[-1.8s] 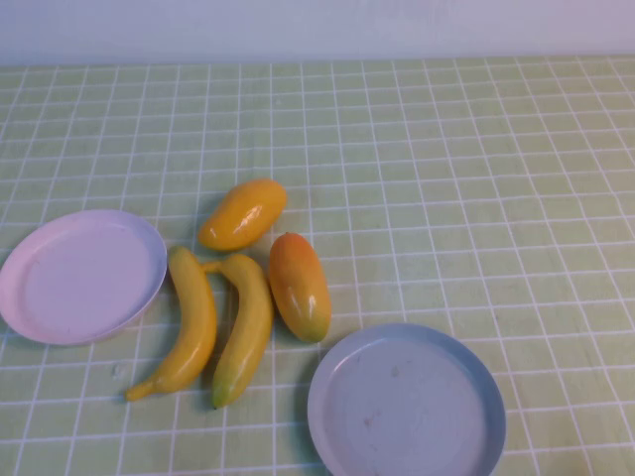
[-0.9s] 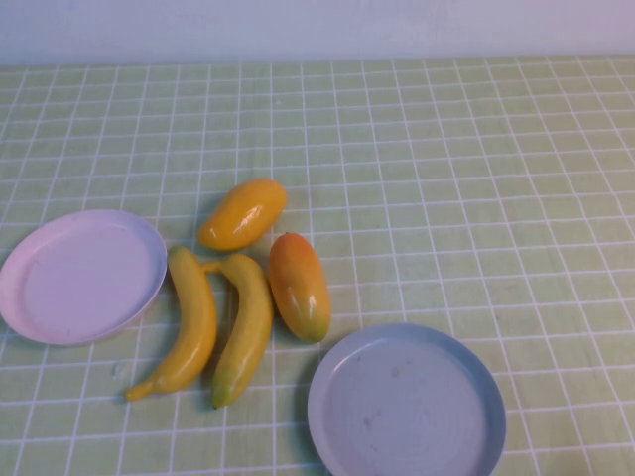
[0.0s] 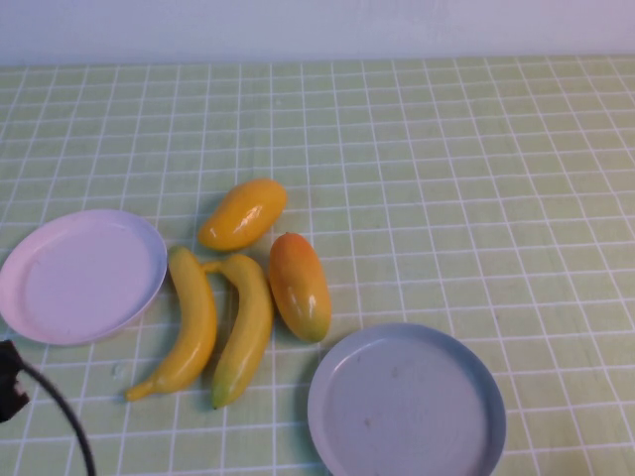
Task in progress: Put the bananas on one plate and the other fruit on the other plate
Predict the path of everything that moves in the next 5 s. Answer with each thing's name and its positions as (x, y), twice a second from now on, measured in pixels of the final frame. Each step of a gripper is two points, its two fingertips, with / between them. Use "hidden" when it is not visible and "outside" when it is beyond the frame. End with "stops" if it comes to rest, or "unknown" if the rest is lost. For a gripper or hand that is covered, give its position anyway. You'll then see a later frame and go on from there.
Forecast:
red-tipped mango: (300, 287) (300, 287) (300, 287) (300, 287) (299, 287) (298, 288) (287, 271) (205, 206) (32, 246) (66, 258) (58, 259)
robot's left gripper: (4, 360)/(4, 360) (134, 255)/(134, 255) (305, 238)/(316, 242) (285, 245)/(344, 259) (281, 251)/(340, 263) (273, 274)/(330, 288) (279, 253)/(325, 266) (194, 163)/(242, 183) (13, 218)/(69, 231) (38, 236)/(98, 253) (113, 192)/(170, 217)

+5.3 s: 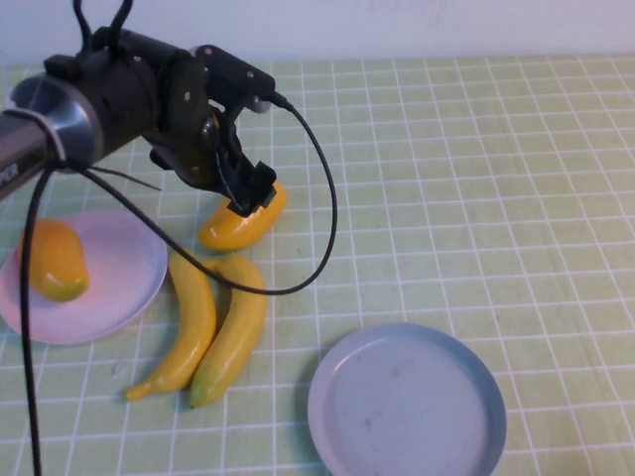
red-tipped mango: (54, 260) (67, 254) (60, 256) (64, 257) (63, 257) (59, 257) (37, 254) stops
yellow-orange mango: (243, 214) (244, 214) (245, 215) (181, 197) (143, 222) (111, 258) (88, 278) (87, 282) (92, 282) (95, 283) (97, 285)
robot's left gripper: (201, 171)/(249, 201) (224, 195)/(265, 222) (226, 215)/(261, 238) (152, 172)/(198, 193) (130, 235)/(183, 248) (91, 250)/(145, 256) (58, 281)/(111, 291) (59, 260)/(120, 271) (114, 204)/(132, 206) (20, 218)/(21, 218) outside

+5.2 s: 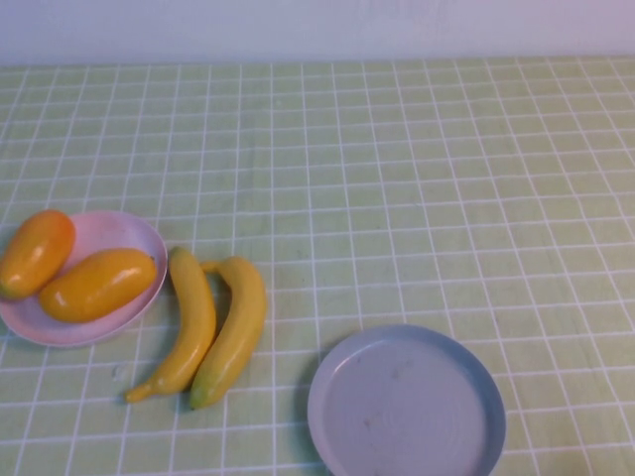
robot's right gripper: outside outside outside outside outside outside outside (548, 357)/(548, 357) (295, 319)/(327, 312) (227, 289)/(265, 281) (232, 300)/(265, 292)

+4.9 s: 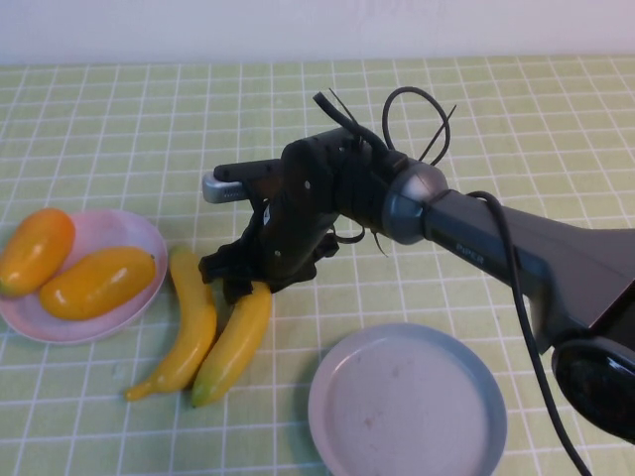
red-tipped mango: (35, 252) (28, 251) (28, 251) (28, 251) (28, 251) (28, 251) (28, 251) (24, 252) stops
yellow-orange mango: (97, 284) (86, 289) (86, 289) (86, 289) (86, 289) (86, 289) (86, 289) (81, 291) (77, 293) stops
yellow banana: (240, 327) (249, 317) (428, 352) (442, 385) (449, 403) (446, 401) stops
yellow banana: (188, 331) (152, 349) (152, 349) (152, 349) (152, 349) (152, 349) (160, 350) (187, 341) (303, 353) (384, 381) (387, 395)
pink plate: (82, 277) (72, 281) (72, 281) (72, 281) (72, 281) (72, 281) (72, 281) (66, 282) stops
robot's right gripper: (231, 294)/(268, 286) (231, 281)/(260, 273) (401, 308)/(433, 299) (429, 367)/(461, 359) (389, 321)/(438, 312) (183, 303)/(232, 294) (156, 325)/(201, 316) (170, 332)/(201, 323) (293, 289)/(326, 279) (369, 355)/(402, 344) (367, 358)/(407, 347)

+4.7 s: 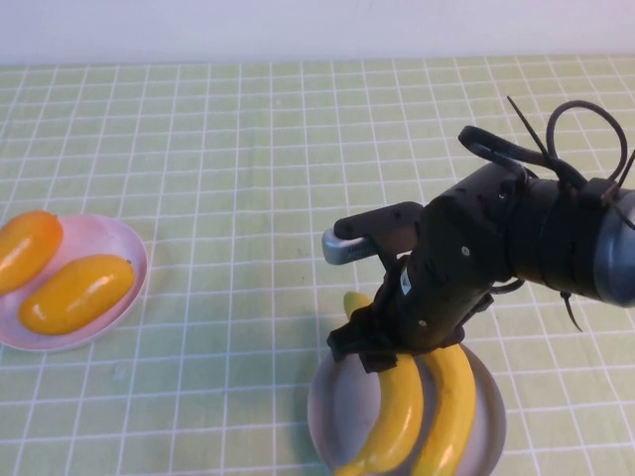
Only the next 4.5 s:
robot's right gripper: (370, 360)/(405, 349) (386, 349)/(412, 341) (595, 390)/(596, 390) outside outside outside outside outside stops

